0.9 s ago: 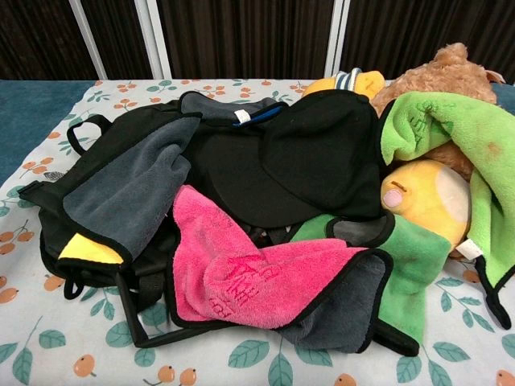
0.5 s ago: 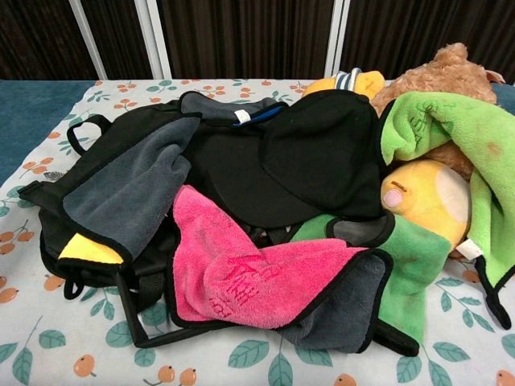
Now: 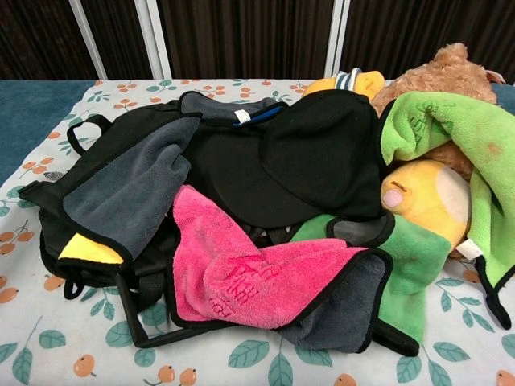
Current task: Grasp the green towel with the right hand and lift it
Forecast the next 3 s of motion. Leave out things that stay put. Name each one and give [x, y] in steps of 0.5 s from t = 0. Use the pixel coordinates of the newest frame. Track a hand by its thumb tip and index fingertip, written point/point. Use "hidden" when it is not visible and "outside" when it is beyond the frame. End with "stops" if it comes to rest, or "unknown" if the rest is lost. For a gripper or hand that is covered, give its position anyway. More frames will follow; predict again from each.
light green towel: [474, 163] [474, 163] [474, 163] [474, 166] [473, 168] [470, 176] [472, 166]
right robot hand: outside outside outside [484, 190]/[456, 93] [472, 175]/[451, 91] [462, 156]/[455, 108] [476, 129]/[477, 99]

